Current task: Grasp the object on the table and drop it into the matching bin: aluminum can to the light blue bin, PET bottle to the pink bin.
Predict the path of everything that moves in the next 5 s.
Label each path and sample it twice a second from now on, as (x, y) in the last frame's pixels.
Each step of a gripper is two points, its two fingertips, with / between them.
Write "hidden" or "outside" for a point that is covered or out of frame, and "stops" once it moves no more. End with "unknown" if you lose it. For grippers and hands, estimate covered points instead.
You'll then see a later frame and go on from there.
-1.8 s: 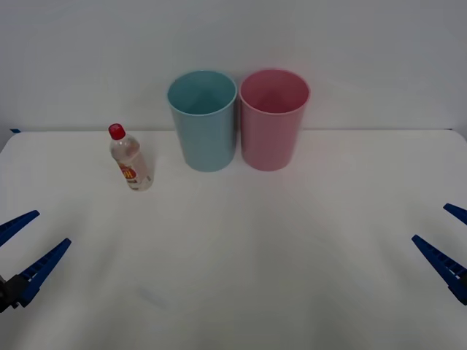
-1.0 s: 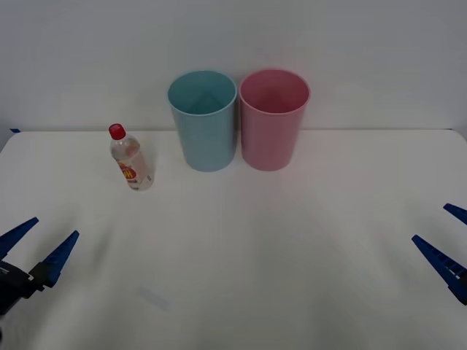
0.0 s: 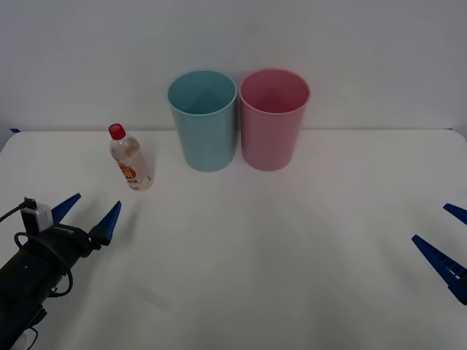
clear PET bottle with red cap: (131, 160) (131, 160) (131, 160) (131, 160) (131, 159) (129, 157) (121, 159) (101, 146) (87, 112) (90, 74) (124, 45)
robot's left gripper: (117, 204)/(80, 196) (127, 186)/(92, 180) (140, 171)/(104, 167) (147, 159)/(113, 156) (150, 155)/(120, 153) (140, 155)/(132, 155) (132, 157)/(124, 157) (116, 145)/(108, 145) (103, 109)/(96, 109) (104, 68)/(97, 69) (145, 41)/(138, 40)

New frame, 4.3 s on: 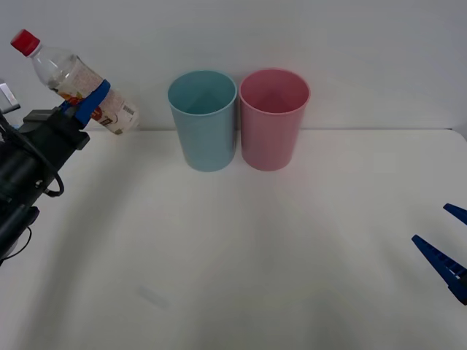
clear PET bottle with red cap: (81, 85) (107, 50) (162, 38) (218, 27) (255, 17) (270, 22) (278, 50) (270, 117) (269, 126) stops
robot's left gripper: (101, 82)/(94, 83) (125, 46)/(119, 46) (188, 34)/(180, 32) (235, 25)/(226, 23) (270, 20)/(259, 17) (292, 26)/(281, 22) (303, 31)/(272, 20) (294, 36)/(251, 22) (250, 48)/(211, 34) (190, 67)/(154, 51) (106, 107)/(76, 83)

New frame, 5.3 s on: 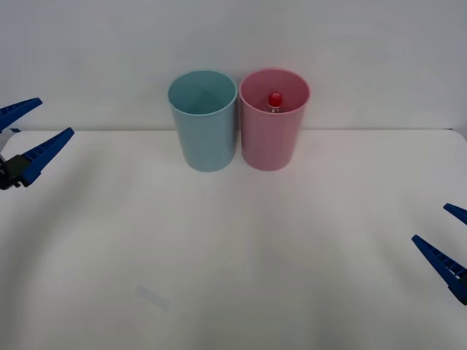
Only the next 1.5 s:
robot's left gripper: (65, 132)/(36, 104) (33, 184)/(2, 150) (24, 227)/outside (24, 237)/outside

